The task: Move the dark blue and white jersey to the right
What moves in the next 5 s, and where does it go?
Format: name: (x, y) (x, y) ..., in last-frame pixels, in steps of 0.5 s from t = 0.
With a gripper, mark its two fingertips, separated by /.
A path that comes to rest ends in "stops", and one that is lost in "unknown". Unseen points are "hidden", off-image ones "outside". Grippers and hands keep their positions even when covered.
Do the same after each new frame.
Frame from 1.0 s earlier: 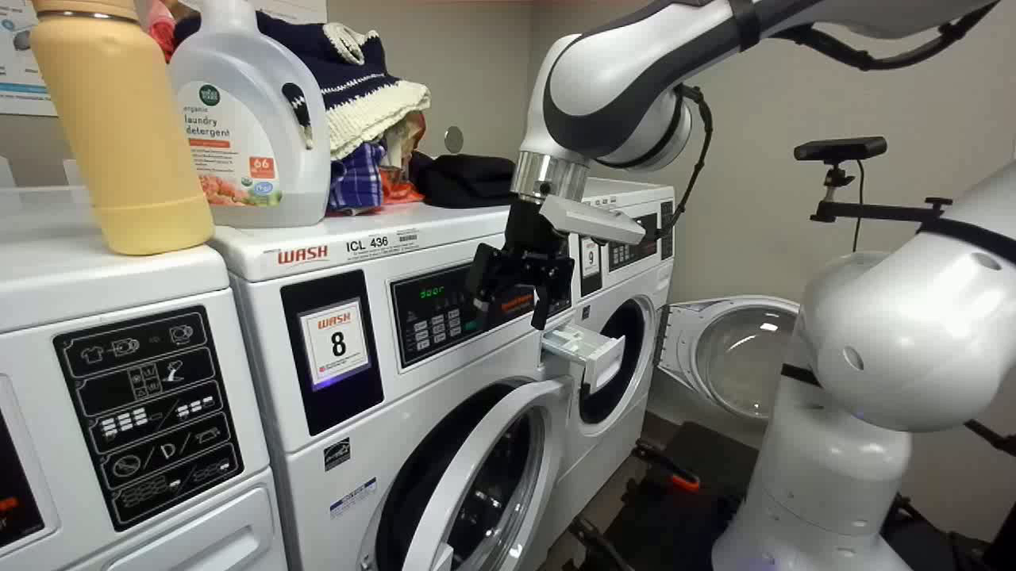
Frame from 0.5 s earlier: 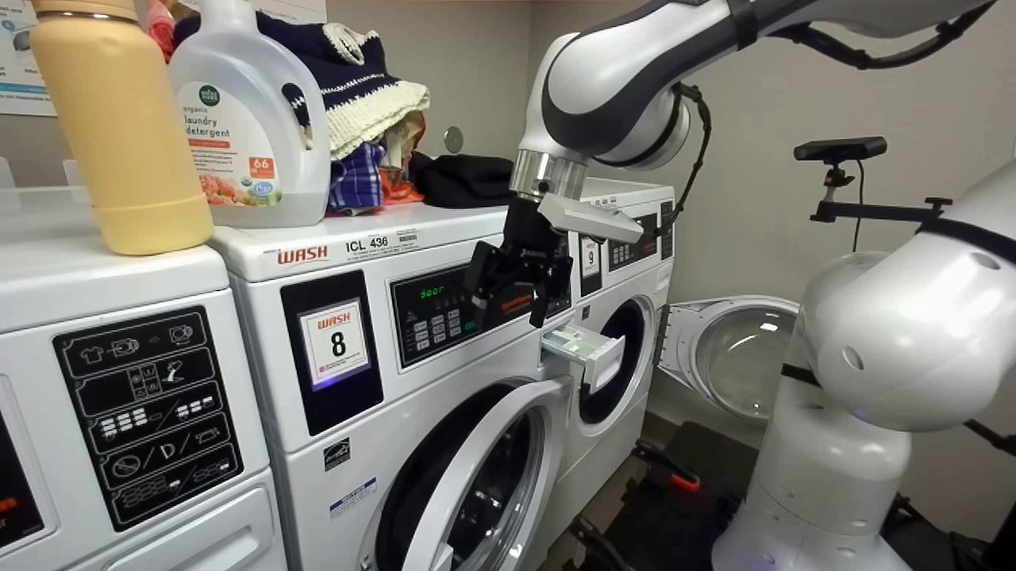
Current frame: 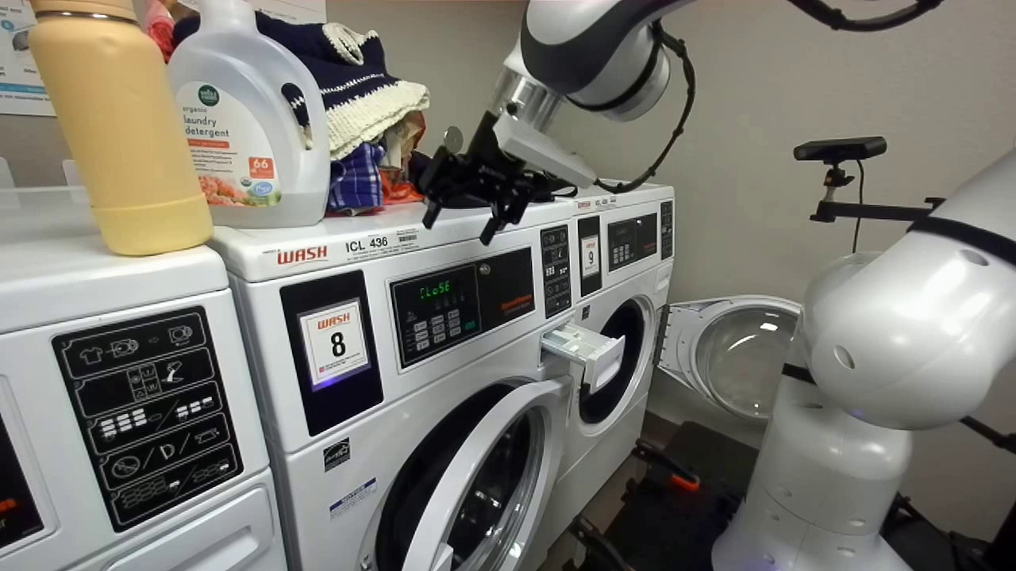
dark blue and white knit jersey: (324, 76) (324, 76) (324, 76) (324, 76) (324, 77) (322, 80) (322, 80) (324, 77) (331, 74) (376, 70) (428, 73)
gripper: (481, 242)/(429, 227) (428, 120)/(375, 89) (399, 41)/(345, 4) (381, 31)/outside (355, 63)/(305, 30) (331, 80)/(288, 51) (321, 73)/(306, 62) (319, 67)/(316, 65) (342, 30)/(339, 27) outside outside

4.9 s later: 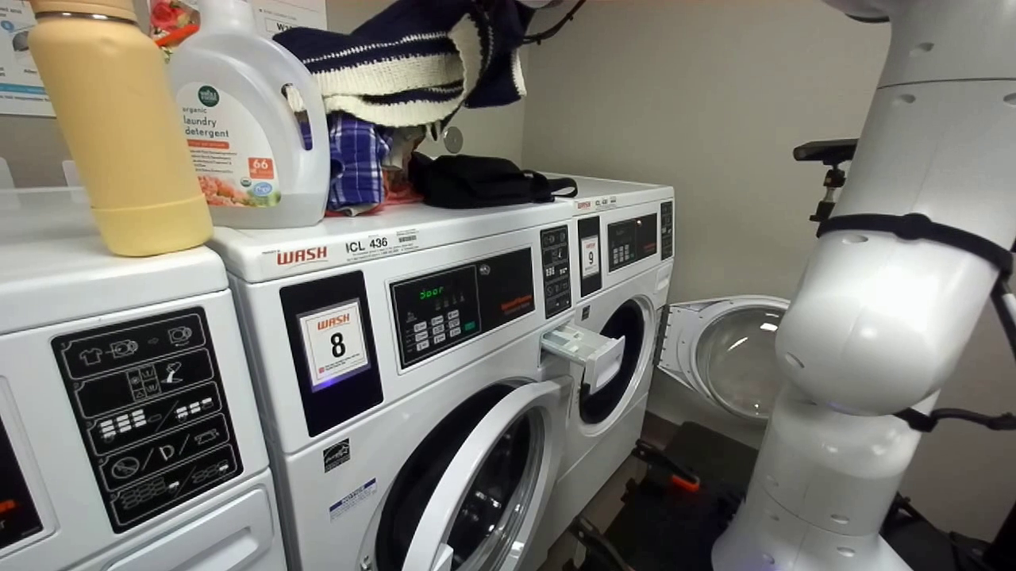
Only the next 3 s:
dark blue and white knit jersey: (410, 67) (478, 90) (488, 110) (482, 128) (477, 147) stops
gripper: outside (558, 6)/(558, 4) (564, 5)/(564, 2) (497, 44)/(497, 42) (482, 65)/(479, 47) (481, 31)/outside outside

